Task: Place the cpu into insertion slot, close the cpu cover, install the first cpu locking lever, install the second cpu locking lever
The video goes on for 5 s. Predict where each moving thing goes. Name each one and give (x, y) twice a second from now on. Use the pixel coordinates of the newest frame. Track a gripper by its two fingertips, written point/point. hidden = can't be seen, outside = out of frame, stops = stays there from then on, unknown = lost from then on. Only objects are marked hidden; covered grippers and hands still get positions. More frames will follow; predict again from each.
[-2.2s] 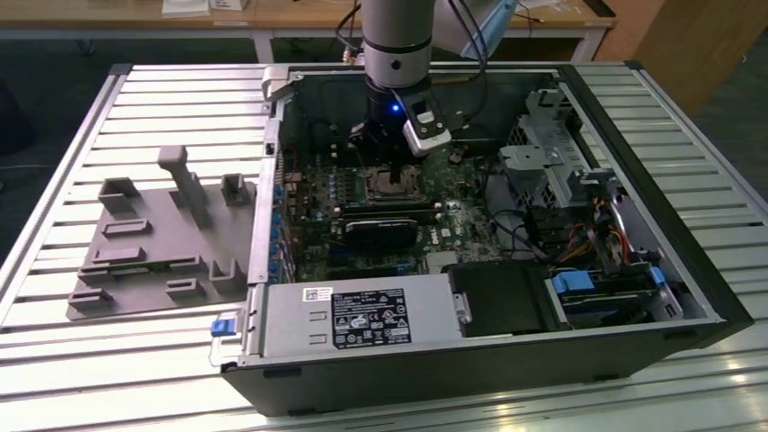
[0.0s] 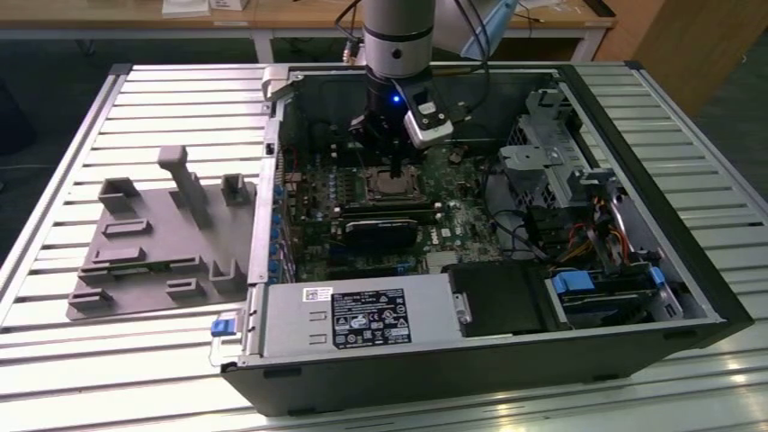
gripper: (396, 178)/(396, 178) (394, 178)/(394, 178) (389, 178)/(389, 178) (382, 178)/(381, 178) (374, 178)/(374, 178) (366, 178)/(366, 178) (360, 179)/(360, 179) (360, 177)/(359, 177) (360, 172)/(359, 172) (360, 166)/(360, 166) (358, 164)/(358, 164)

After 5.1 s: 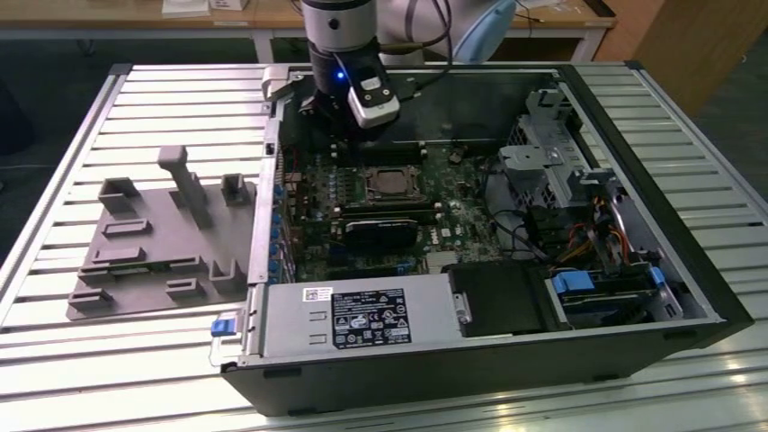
metal cpu locking lever: (356, 157) (356, 157) (356, 157) (356, 157) (356, 157) (357, 157) (358, 156) (363, 155) (370, 154) (383, 158) (385, 158)
gripper: (357, 164)/(357, 164) (353, 163)/(353, 163) (349, 156)/(349, 156) (346, 150)/(346, 150) (343, 145)/(343, 145) (343, 145)/(343, 145) (346, 147)/(346, 147) (355, 147)/(355, 147) (366, 147)/(365, 147) (372, 147)/(372, 147) (372, 147)/(372, 147)

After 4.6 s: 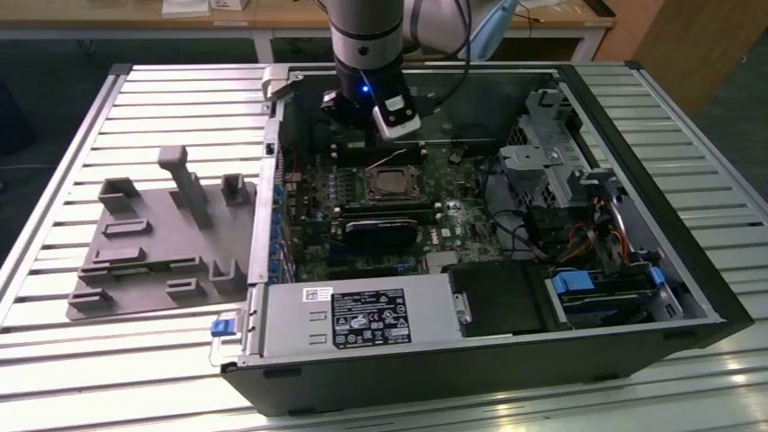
gripper: (372, 147)/(372, 147) (373, 147)/(373, 147) (379, 147)/(379, 147) (382, 148)/(382, 148) (386, 149)/(386, 149) (388, 150)/(388, 150) stops

